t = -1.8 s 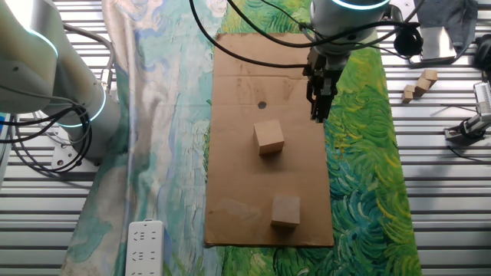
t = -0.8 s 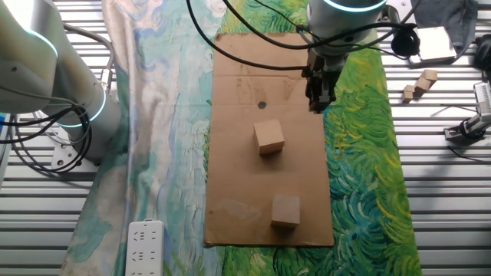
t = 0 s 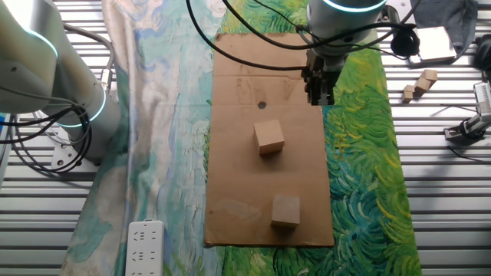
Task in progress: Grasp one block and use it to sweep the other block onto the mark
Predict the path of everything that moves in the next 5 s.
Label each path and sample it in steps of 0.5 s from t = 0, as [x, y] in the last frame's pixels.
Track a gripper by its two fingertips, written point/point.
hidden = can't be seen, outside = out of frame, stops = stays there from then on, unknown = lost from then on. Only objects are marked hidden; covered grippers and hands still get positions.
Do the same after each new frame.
gripper: [312, 100]/[312, 100] [312, 100]/[312, 100] [312, 100]/[312, 100] [312, 100]/[312, 100] [312, 100]/[312, 100] [312, 100]/[312, 100] [312, 100]/[312, 100] [312, 100]/[312, 100] [310, 106]/[310, 106] [308, 126]/[308, 126] [299, 143]/[299, 143]

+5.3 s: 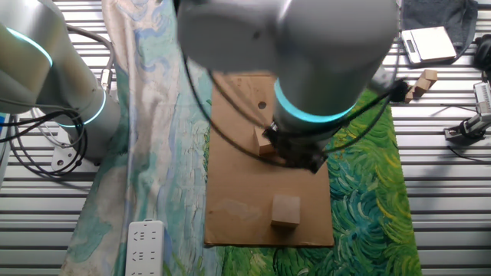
gripper: [290, 160]/[290, 160] [288, 161]/[288, 161] [288, 161]/[288, 161] [289, 161]/[289, 161] [288, 161]/[288, 161] [283, 168]/[290, 174] [276, 182]/[293, 191] [273, 199]/[297, 204] [279, 217]/[307, 220] [278, 215]/[306, 218] [277, 213]/[304, 215]

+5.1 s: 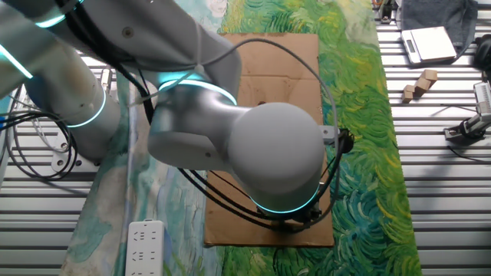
gripper: [277, 212]/[304, 215] [277, 212]/[304, 215] [271, 209]/[304, 213] [270, 210]/[305, 214] [270, 210]/[305, 213] [270, 210]/[305, 213] [270, 210]/[305, 213] [268, 208]/[305, 212] [273, 218]/[309, 221] stops

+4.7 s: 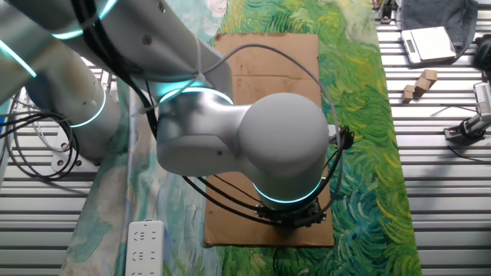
greyish wooden cube: [285, 212] [286, 212] [288, 212] [290, 207] [289, 199] [288, 191] [287, 186] stops
gripper: [272, 216]/[308, 219] [274, 214]/[309, 218] [277, 210]/[309, 215] [280, 206]/[305, 210] [279, 199]/[304, 204] [279, 190]/[303, 196] [277, 182]/[301, 188] stops

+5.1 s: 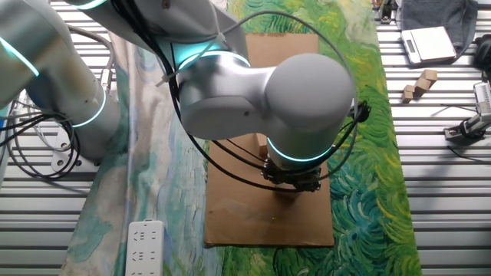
light tan wooden cube: [269, 137] [269, 137] [269, 137] [269, 137] [269, 136] [269, 133] [269, 126] [269, 113] [268, 107] stops
greyish wooden cube: [286, 184] [285, 186] [285, 184] [282, 177] [280, 171] [278, 160] [278, 151] [277, 139] [280, 128] [282, 124] [282, 123]
gripper: [277, 181]/[301, 187] [276, 182]/[300, 187] [276, 182]/[300, 186] [272, 176]/[297, 181] [268, 173]/[293, 178] [268, 160]/[292, 166] [267, 152]/[290, 158] [266, 141]/[289, 147] [270, 127]/[292, 133] [272, 120]/[294, 126] [271, 120]/[294, 126]

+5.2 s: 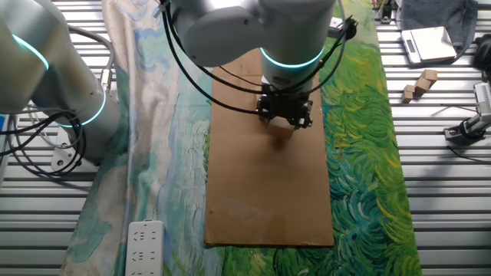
greyish wooden cube: [282, 123] [293, 124] [295, 123] [288, 117] [286, 118] [284, 127] [280, 130] [273, 131] [272, 133] [272, 135] [272, 137]
gripper: [271, 120]/[294, 126] [283, 121]/[306, 127] [286, 118]/[308, 126] [278, 111]/[300, 121] [277, 113]/[299, 122] [274, 127]/[297, 133] [270, 127]/[293, 134] [263, 127]/[285, 135] stops

